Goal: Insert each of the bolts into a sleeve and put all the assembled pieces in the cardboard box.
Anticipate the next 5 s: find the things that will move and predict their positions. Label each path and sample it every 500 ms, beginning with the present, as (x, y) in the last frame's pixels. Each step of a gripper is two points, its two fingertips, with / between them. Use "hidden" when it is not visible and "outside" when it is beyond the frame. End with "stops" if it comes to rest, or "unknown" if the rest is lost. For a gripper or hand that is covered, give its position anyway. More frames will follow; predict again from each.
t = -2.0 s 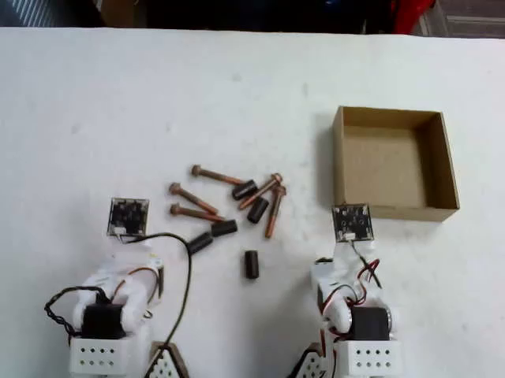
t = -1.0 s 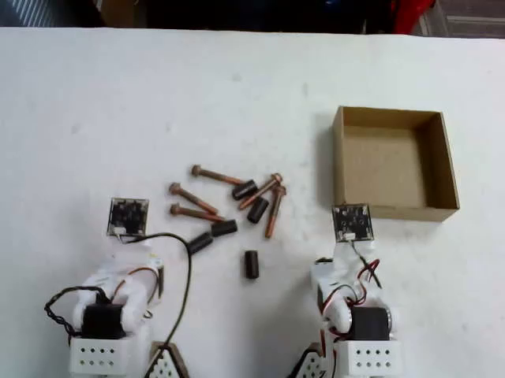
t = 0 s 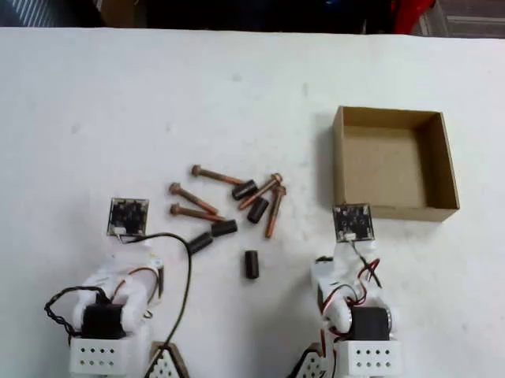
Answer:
left gripper: (137, 246)/(143, 247) (137, 246)/(143, 247) (137, 246)/(143, 247) (137, 246)/(143, 247) (131, 245)/(137, 246) (125, 244)/(131, 245) (122, 243)/(127, 244) stops
right gripper: (342, 250)/(349, 250) (342, 243)/(348, 241) (341, 236)/(347, 233) (340, 229)/(346, 225) (308, 230)/(318, 224) (276, 230)/(289, 223) (252, 233)/(270, 226) (245, 239)/(268, 233) (249, 243)/(272, 240) (244, 252)/(267, 249) (244, 254)/(267, 251)

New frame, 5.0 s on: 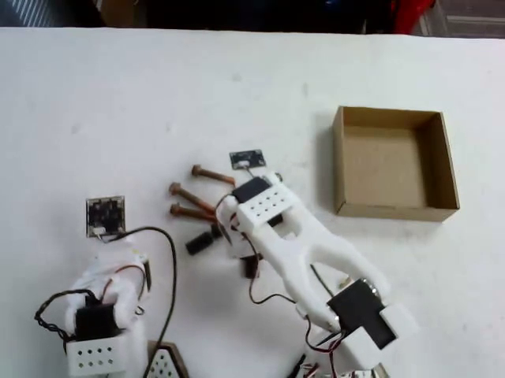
right gripper: (244, 254)/(267, 251) (243, 259)/(265, 256) (242, 263)/(263, 260) (244, 263)/(262, 259) (250, 258)/(265, 252) (254, 252)/(267, 242) (255, 248)/(268, 238) (260, 238)/(272, 228) (271, 218)/(283, 208) (298, 212)/(312, 203) (299, 218)/(313, 210)

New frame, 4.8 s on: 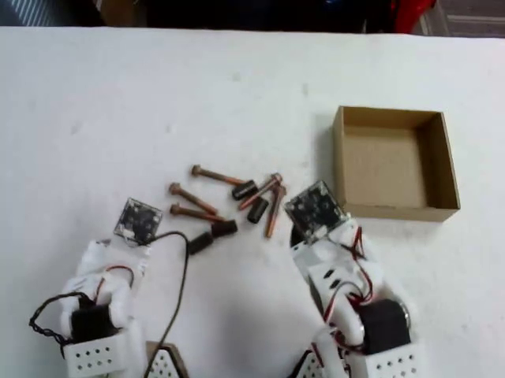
black sleeve: hidden (310, 214) (321, 208) (337, 202) (342, 201) (342, 201) (348, 200) stops
left gripper: (117, 243)/(122, 245) (112, 235)/(118, 239) (103, 222)/(108, 225) (143, 195)/(148, 198) (199, 174)/(207, 180) (249, 173)/(263, 181) (265, 184)/(282, 192) (268, 191)/(288, 198) (270, 199)/(287, 204) (271, 199)/(285, 203) (273, 197)/(283, 201)
right gripper: (296, 217)/(309, 209) (303, 220)/(318, 212) (313, 213)/(329, 207) (329, 206)/(346, 202) (333, 204)/(351, 201) (334, 204)/(351, 201) (339, 203)/(357, 201) stops

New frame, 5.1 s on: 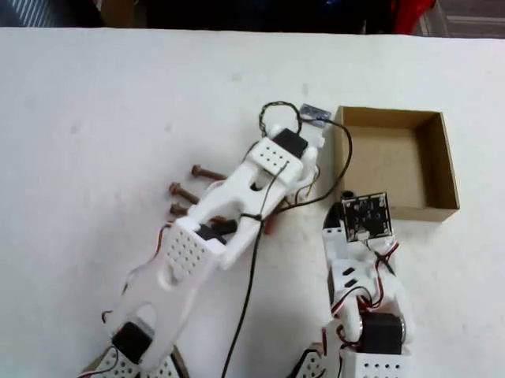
black sleeve: (348, 199) (343, 199) (340, 199) (319, 197) (285, 196) (267, 195) (258, 195) (249, 195) (251, 195) (255, 194) (261, 190)
copper-coloured bolt: (275, 209) (278, 201) (272, 197) (233, 191) (187, 193) (184, 184) (206, 165) (228, 146) (245, 153) stops
left gripper: (273, 196)/(283, 200) (278, 188)/(288, 193) (273, 182)/(282, 187) (234, 174)/(244, 180) (188, 173)/(199, 178) (184, 165)/(196, 170) (203, 149)/(218, 153) (223, 133)/(239, 137) (239, 141)/(257, 146) stops
right gripper: (339, 202)/(357, 200) (334, 202)/(352, 199) (332, 202)/(349, 199) (310, 201)/(327, 195) (276, 199)/(293, 191) (257, 198)/(275, 190) (249, 198)/(267, 189) (240, 198)/(258, 189) (241, 197)/(259, 189) (246, 196)/(264, 187) (251, 192)/(270, 184)

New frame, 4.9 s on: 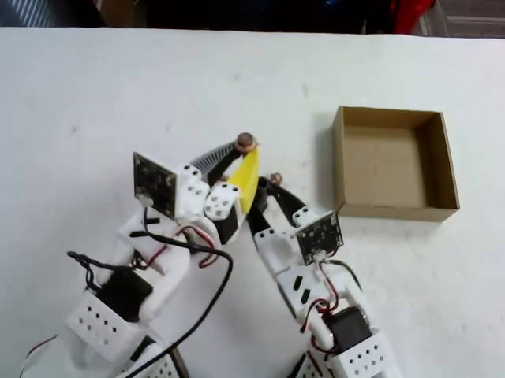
black sleeve: (261, 190) (260, 190) (260, 191) (260, 191) (260, 191) (259, 193) hidden hidden (259, 194) (266, 193) (276, 189)
copper-coloured bolt: (245, 155) (246, 156) (247, 152) (247, 153) (249, 156) (251, 166) (252, 172) (256, 180) (260, 188) (268, 194) (277, 191)
left gripper: (238, 143)/(257, 147) (239, 144)/(258, 148) (240, 139)/(259, 144) (241, 140)/(259, 145) (242, 143)/(260, 148) (245, 154)/(262, 159) (245, 159)/(263, 165) (248, 168)/(281, 180) (249, 173)/(293, 191) (228, 160)/(263, 175) (171, 144)/(176, 147)
right gripper: (252, 192)/(270, 184) (251, 193)/(269, 185) (250, 193)/(268, 185) (250, 193)/(268, 185) (250, 194)/(267, 185) (249, 195)/(267, 187) (249, 196)/(267, 187) (249, 196)/(268, 187) (250, 196)/(269, 187) (257, 194)/(276, 186) (266, 191)/(285, 182)

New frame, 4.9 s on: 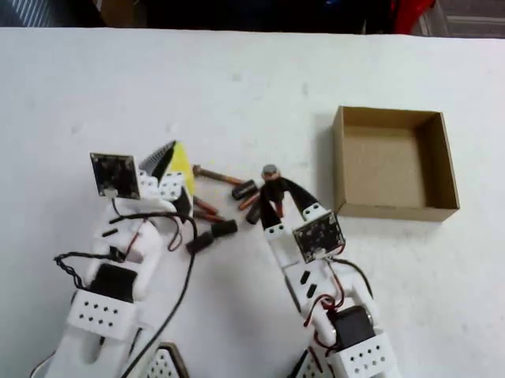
black sleeve: (273, 189) (287, 191) (312, 189) hidden hidden hidden hidden (355, 168) (353, 167) hidden (353, 165)
copper-coloured bolt: (275, 191) (288, 192) (312, 191) (339, 178) (358, 158) (362, 160) (361, 167) (356, 172) (354, 172) hidden (354, 172)
left gripper: (175, 141)/(181, 143) (153, 157)/(158, 159) (133, 172)/(137, 173) (130, 184)/(135, 185) (137, 196)/(143, 198) (139, 198)/(144, 200) (139, 199)/(145, 201) (141, 202)/(146, 203) (136, 201)/(142, 202) (132, 200)/(137, 201) (124, 200)/(129, 202)
right gripper: (264, 191)/(282, 182) (278, 191)/(296, 184) (302, 186)/(321, 180) (329, 172)/(348, 167) (351, 155)/(368, 151) (355, 156)/(372, 153) (353, 161)/(370, 158) (348, 159)/(369, 155) (346, 134)/(371, 129) (302, 138)/(326, 129) (271, 158)/(292, 144)

